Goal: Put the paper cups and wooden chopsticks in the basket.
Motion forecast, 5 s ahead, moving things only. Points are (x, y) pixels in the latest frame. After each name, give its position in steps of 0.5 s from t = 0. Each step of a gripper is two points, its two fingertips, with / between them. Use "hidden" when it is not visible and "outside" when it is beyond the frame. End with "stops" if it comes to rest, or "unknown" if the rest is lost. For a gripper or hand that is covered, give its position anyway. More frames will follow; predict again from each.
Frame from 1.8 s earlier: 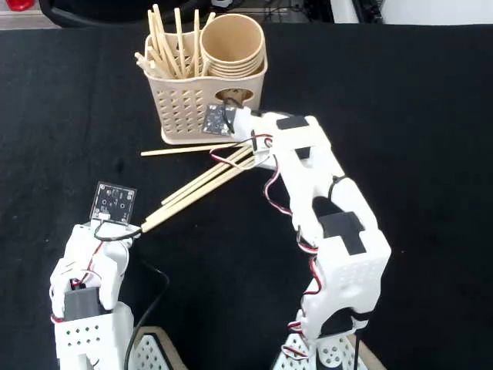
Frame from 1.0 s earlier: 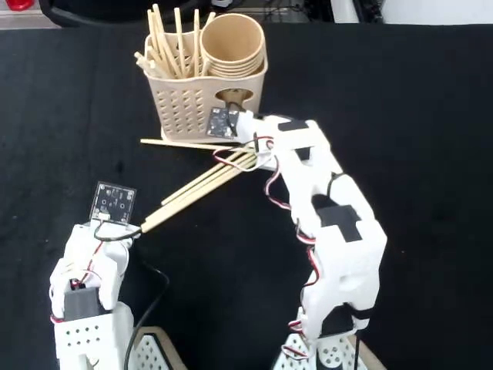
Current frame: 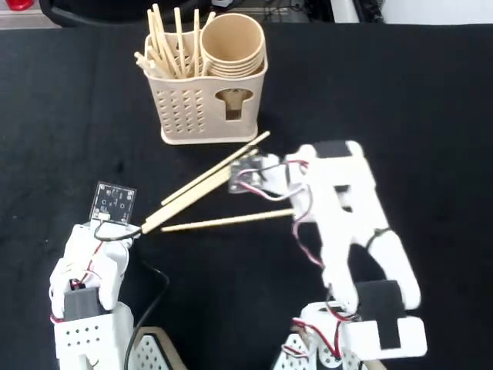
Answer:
wooden chopstick: (233, 220) (238, 226) (242, 230) stops
wooden chopstick: (200, 195) (200, 195) (200, 195) (195, 193) (196, 197) (210, 208) (223, 218) (231, 222) (239, 222) (243, 222) (243, 222)
wooden chopstick: (202, 185) (202, 185) (202, 185) (199, 179) stops
left gripper: (108, 258)/(116, 260) (95, 260)/(103, 260) (85, 261)/(92, 260) stops
right gripper: (297, 216)/(296, 208) (244, 219)/(245, 207) (187, 218)/(191, 202) (171, 212)/(176, 194) (176, 218)/(179, 208) (192, 221)/(194, 212) (208, 224)/(210, 216) (216, 225)/(218, 217) (217, 225)/(219, 216) (212, 227)/(214, 215) (191, 235)/(195, 215)

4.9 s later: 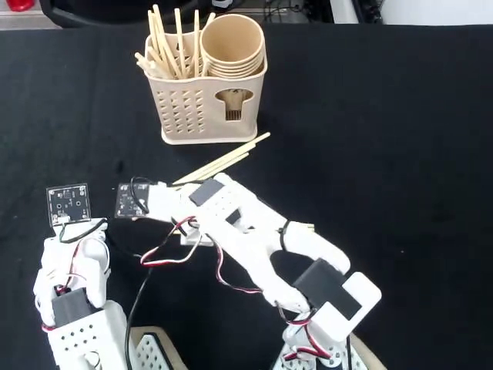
wooden chopstick: (243, 231) (243, 231) (244, 231) (244, 230) (246, 239) (243, 202) (221, 143) (195, 79) (177, 43) (172, 62) (167, 82)
wooden chopstick: (243, 222) (244, 223) (244, 225) (244, 226) (246, 235) (245, 198) (223, 140) (197, 77) (181, 42) (176, 60) (172, 79)
left gripper: (85, 261)/(92, 260) (85, 261)/(92, 260) (85, 261)/(92, 260) (85, 261)/(92, 260) (85, 261)/(92, 260) (85, 261)/(92, 260) (85, 261)/(92, 260) (85, 261)/(92, 260) (85, 261)/(92, 260) (85, 260)/(92, 259) (115, 233)/(130, 235)
right gripper: (191, 235)/(195, 215) (190, 234)/(193, 217) (188, 232)/(191, 219) (187, 230)/(190, 221) (190, 227)/(193, 219) (192, 177)/(197, 169) (181, 111)/(190, 106) (165, 42)/(180, 40) (156, 0)/(178, 0) (160, 2)/(190, 0) (237, 29)/(265, 25)

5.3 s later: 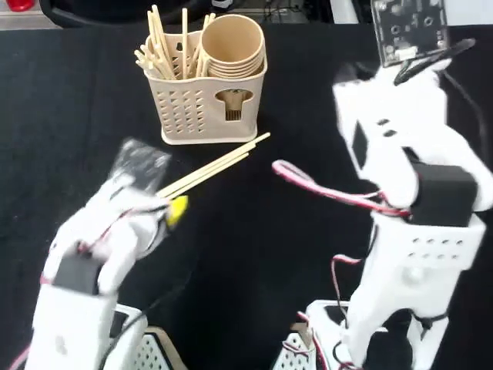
wooden chopstick: (213, 164) (213, 164) (213, 163) (213, 164) (212, 169) (211, 175) stops
wooden chopstick: (196, 177) (196, 177) (194, 176) (191, 177) (181, 188) (156, 208) (106, 224) (58, 170) (69, 82) (131, 29) (152, 35)
wooden chopstick: (190, 187) (190, 187) (191, 184) (192, 183) (191, 186) (168, 206) (117, 220) (63, 174) (73, 88) (136, 35) (156, 42)
left gripper: (160, 194)/(186, 200) (188, 193)/(200, 217) (183, 179)/(195, 202) (179, 171)/(189, 190) (176, 186)/(179, 195) (153, 207)/(155, 215) (100, 225)/(103, 234) (61, 173)/(69, 175) (70, 85)/(81, 83) (120, 15)/(130, 13) (130, 5)/(138, 4)
right gripper: (342, 68)/(365, 62) (382, 173)/(401, 170) (358, 197)/(374, 194) (339, 217)/(352, 214) (337, 221)/(348, 218) (335, 225)/(346, 223) stops

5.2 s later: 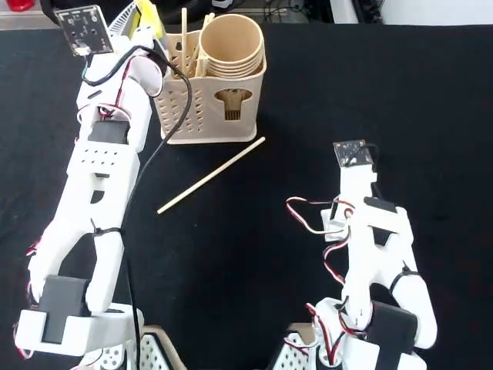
wooden chopstick: (211, 176) (211, 176) (211, 176) (211, 176) (211, 176) (211, 176) (211, 176) (211, 176) (213, 178) (213, 178) (206, 186)
wooden chopstick: (160, 37) (161, 43) (166, 51) (170, 59) stops
wooden chopstick: (164, 45) (165, 51) (167, 62) (168, 73) stops
left gripper: (134, 2)/(142, 0) (140, 11)/(149, 8) (143, 22)/(162, 23) (141, 49)/(169, 56) (131, 138)/(152, 153) (147, 210)/(165, 230) (155, 201)/(168, 220) (169, 187)/(180, 199) (173, 191)/(185, 207) (179, 191)/(191, 211) (177, 199)/(186, 218)

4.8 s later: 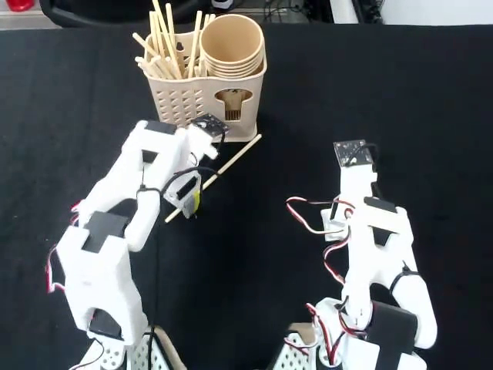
wooden chopstick: (213, 178) (197, 199) (171, 226) (157, 238) (157, 238) (157, 238) (157, 238) (157, 238) (157, 238) (158, 237) (123, 166)
left gripper: (183, 190)/(194, 213) (166, 211)/(174, 225) (127, 238)/(135, 254) (136, 231)/(146, 250) (175, 207)/(186, 225) (206, 190)/(219, 205) (208, 193)/(222, 208) (211, 195)/(225, 210) (211, 197)/(223, 211) (211, 203)/(216, 210) (160, 140)/(166, 145)

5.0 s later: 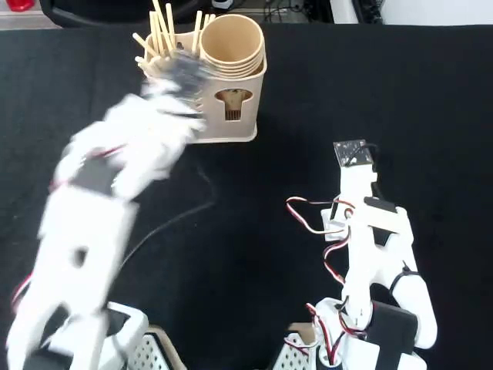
wooden chopstick: (123, 166) (68, 6) (134, 12) (167, 71) (168, 81) stops
left gripper: (160, 140)/(166, 145) (40, 0)/(52, 0) outside (151, 12)/(187, 13) (87, 53)/(136, 47) (82, 115)/(123, 111) (93, 183)/(120, 182) (103, 251)/(116, 253) (98, 266)/(108, 267) stops

